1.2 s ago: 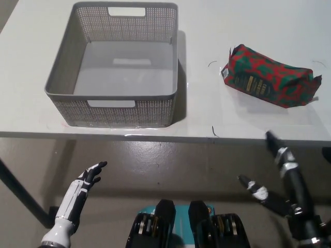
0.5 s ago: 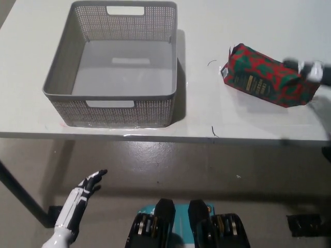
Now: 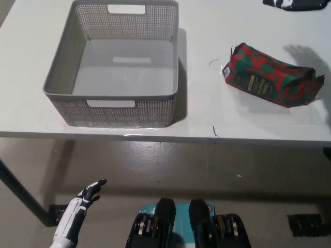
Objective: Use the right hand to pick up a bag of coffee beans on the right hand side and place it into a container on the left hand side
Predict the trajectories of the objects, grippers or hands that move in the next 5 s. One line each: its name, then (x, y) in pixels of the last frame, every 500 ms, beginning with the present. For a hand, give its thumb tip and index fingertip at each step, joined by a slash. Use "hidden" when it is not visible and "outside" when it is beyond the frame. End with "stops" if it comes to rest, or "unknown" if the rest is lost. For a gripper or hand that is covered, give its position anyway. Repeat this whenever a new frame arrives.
red and green coffee bag: (273, 76) (273, 76) (273, 76) (273, 76) (273, 76) (273, 76) (272, 75) (272, 72) (276, 66) (277, 37) (254, 6)
left hand: (99, 197)/(106, 181) (99, 200)/(105, 184) (99, 199)/(106, 184) (100, 198)/(106, 183) (101, 197)/(108, 182) (103, 194)/(110, 179) (105, 188)/(111, 173) (106, 183)/(112, 168) (106, 181)/(112, 167) (105, 185)/(111, 170) (105, 188)/(111, 174)
right hand: (264, 2)/(295, 0) (260, 8)/(279, 0) (250, 35)/(265, 6) (251, 52)/(260, 25) (257, 70)/(263, 46) (261, 84)/(271, 60) (263, 82)/(272, 58) (265, 76)/(274, 51) (272, 71)/(284, 43) (274, 41)/(289, 13) outside

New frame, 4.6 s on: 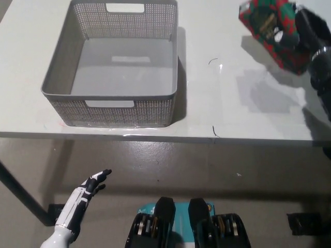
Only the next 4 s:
red and green coffee bag: (277, 30) (248, 0) (155, 0) (119, 9) (125, 39) (130, 64) stops
left hand: (105, 185)/(111, 171) (104, 189)/(111, 174) (108, 190)/(114, 175) (109, 188)/(117, 174) (111, 187)/(119, 174) (112, 187)/(120, 173) (111, 190)/(120, 176) (111, 193)/(119, 179) (110, 195)/(119, 181)
right hand: (274, 34)/(290, 6) outside outside (105, 0)/(122, 0) (120, 7)/(137, 0) (140, 13)/(159, 0) (181, 35)/(204, 7) (217, 131)/(237, 87) (236, 195)/(249, 162)

